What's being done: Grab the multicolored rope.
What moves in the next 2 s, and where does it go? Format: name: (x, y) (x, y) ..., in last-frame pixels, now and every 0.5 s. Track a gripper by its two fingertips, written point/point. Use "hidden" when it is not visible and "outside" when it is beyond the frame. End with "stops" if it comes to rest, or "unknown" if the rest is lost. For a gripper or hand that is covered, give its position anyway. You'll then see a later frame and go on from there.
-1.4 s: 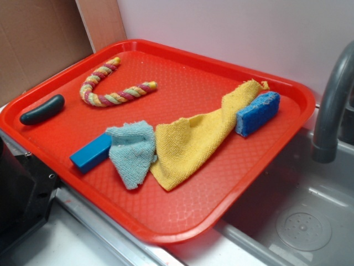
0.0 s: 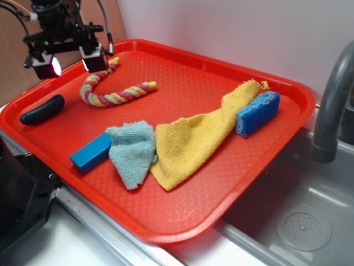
multicolored rope: (109, 88) (109, 88) (109, 88) (106, 87) (93, 73)
robot's right gripper: (57, 78)/(95, 72) (62, 84)/(99, 77) (73, 98)/(107, 90) (88, 99)/(109, 96) (70, 47)/(87, 45)

